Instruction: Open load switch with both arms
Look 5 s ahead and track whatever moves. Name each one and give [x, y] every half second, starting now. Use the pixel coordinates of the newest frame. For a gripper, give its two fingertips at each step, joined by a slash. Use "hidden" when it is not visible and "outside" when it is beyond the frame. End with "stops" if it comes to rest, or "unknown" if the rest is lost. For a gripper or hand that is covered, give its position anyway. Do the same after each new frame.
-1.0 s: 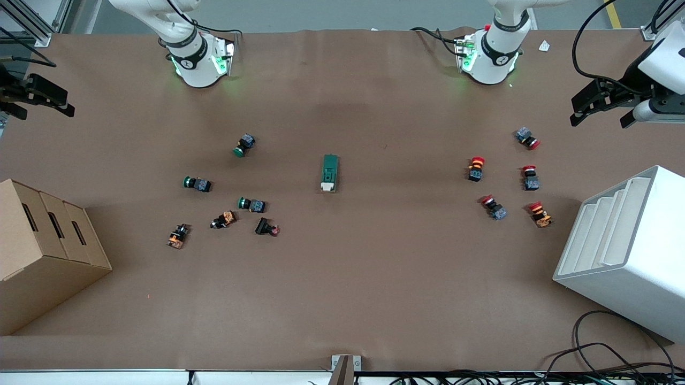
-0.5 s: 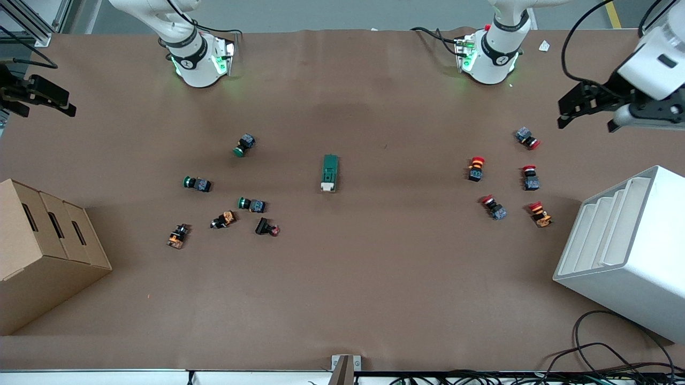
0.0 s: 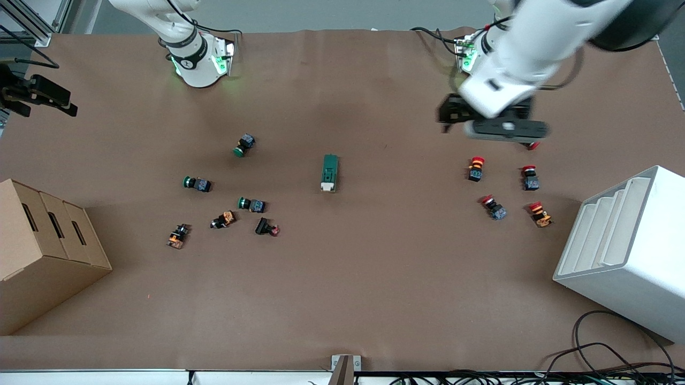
robot's left gripper: [445, 130]/[487, 133] [358, 139]/[394, 133] [318, 147]/[349, 137] [307, 157]/[334, 148] [310, 162]/[336, 155] [319, 166]/[344, 162] [320, 173]/[346, 171] stops
robot's right gripper: [31, 113]/[75, 112] [38, 119]/[80, 118] [80, 175]/[117, 175] [142, 179]/[176, 190] [228, 184]/[253, 204] [283, 182]/[299, 206] [302, 174]/[314, 198] [312, 165]/[323, 190] [312, 149]/[324, 174] [317, 137]/[330, 161] [314, 135]/[328, 159]

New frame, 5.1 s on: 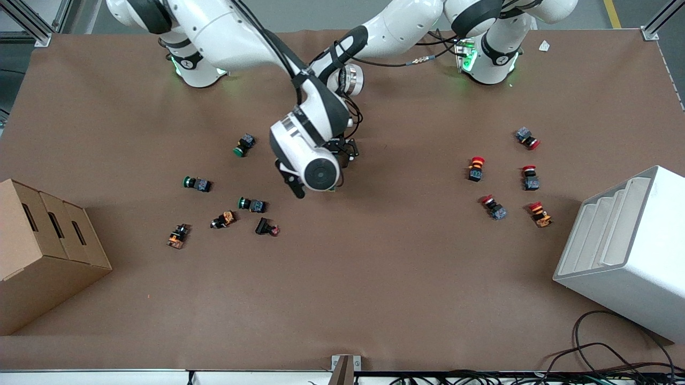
robot's left gripper: [321, 172]/[347, 171] [321, 172]/[347, 171] [321, 172]/[347, 171] [321, 172]/[347, 171] [321, 172]/[347, 171] [321, 172]/[346, 171] [322, 176]/[348, 174] [317, 174]/[344, 167] [311, 169]/[339, 158] [369, 183]/[406, 171] [492, 203]/[538, 195]
robot's right gripper: [305, 143]/[321, 166] [222, 183]/[249, 202] [120, 190]/[157, 196] [61, 187]/[100, 187] [57, 185]/[97, 185] [50, 166]/[92, 165] [40, 135]/[84, 133] [32, 114]/[76, 113] stops

